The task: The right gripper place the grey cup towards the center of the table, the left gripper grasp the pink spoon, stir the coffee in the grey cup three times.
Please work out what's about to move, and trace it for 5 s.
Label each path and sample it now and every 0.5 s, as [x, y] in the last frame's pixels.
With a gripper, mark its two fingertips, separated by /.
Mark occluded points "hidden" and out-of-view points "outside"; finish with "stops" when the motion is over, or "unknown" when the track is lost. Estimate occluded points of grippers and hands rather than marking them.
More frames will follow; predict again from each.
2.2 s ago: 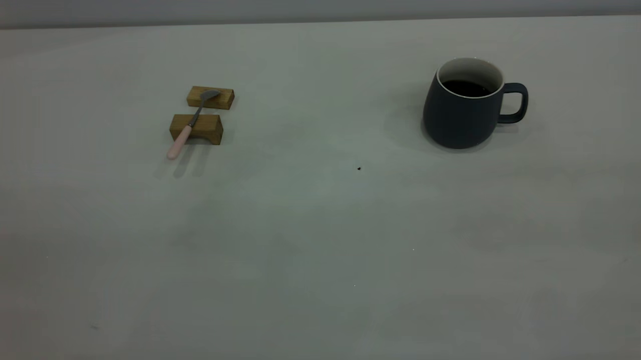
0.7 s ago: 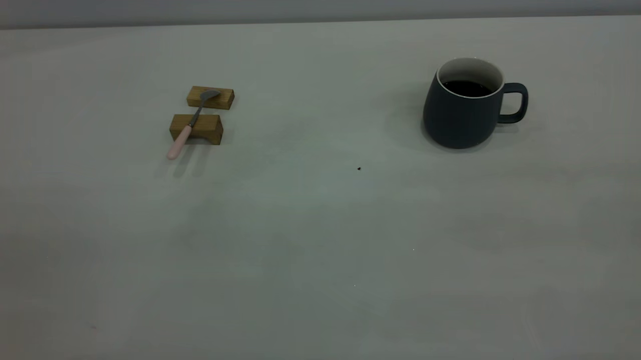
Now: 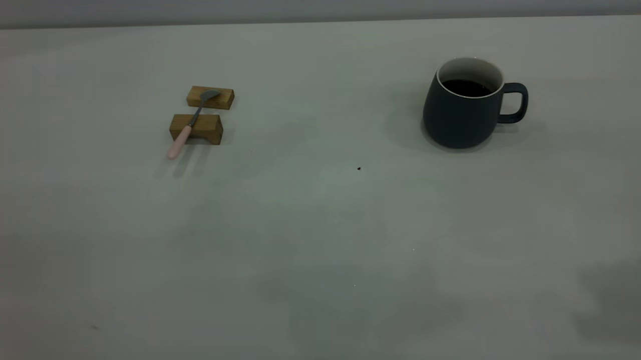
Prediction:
dark grey cup: [470, 103] [470, 103] [470, 103] [470, 103] [457, 103] [403, 102] [350, 101] [320, 108] [309, 110] stops
robot's right gripper: outside [623, 9]/outside [551, 79]/[558, 58] [528, 93]/[523, 73] [507, 103]/[504, 82] [471, 112]/[468, 90] [387, 117]/[386, 93] [360, 124]/[358, 100] [359, 73]/[356, 50] outside outside

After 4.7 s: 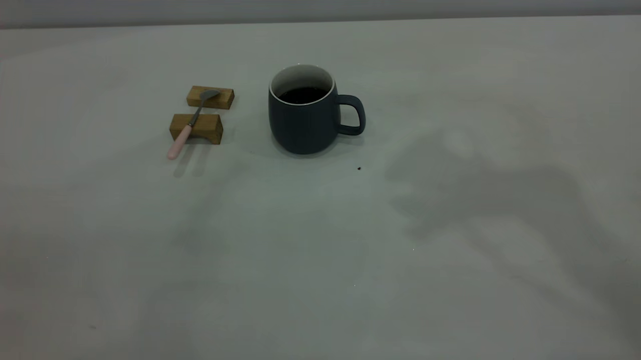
robot's left gripper: outside outside outside outside outside outside outside outside outside/[42, 101] [130, 125]/[173, 124] [161, 153]/[201, 152]

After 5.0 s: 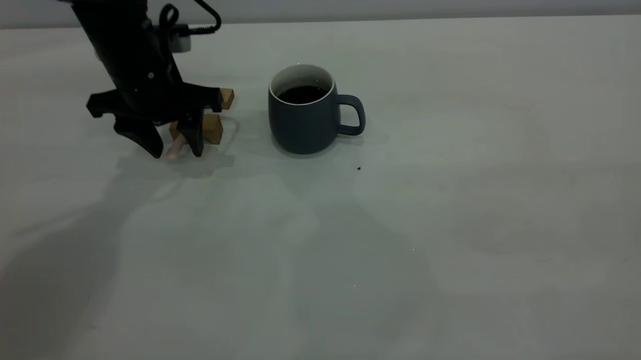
pink-handled spoon: [192, 123] hidden hidden hidden hidden [319, 4] [322, 15] [317, 59] [316, 67] [316, 68] [316, 73]
robot's left gripper: [159, 151]/[200, 150] [177, 158]/[192, 157] [172, 64]/[182, 62] outside outside outside outside [353, 42]/[350, 38] [334, 31]/[331, 28] [356, 54]/[354, 50] [327, 43]/[324, 40]

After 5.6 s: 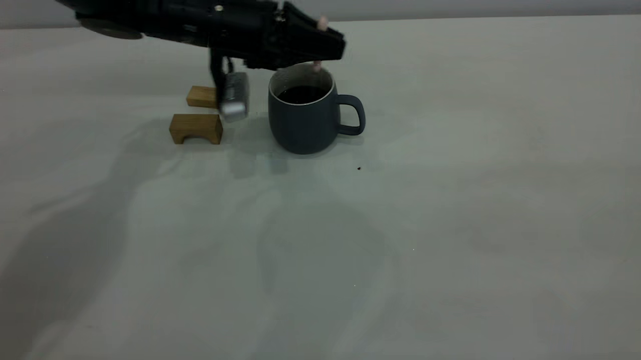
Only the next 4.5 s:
pink-handled spoon: [316, 78] [320, 66] [322, 80] [312, 97] [317, 87] stops
robot's left gripper: [342, 49]/[341, 45] [324, 29]/[322, 24] [351, 53]/[350, 47] [323, 80]/[326, 64] [230, 70]/[271, 38] outside outside outside outside outside

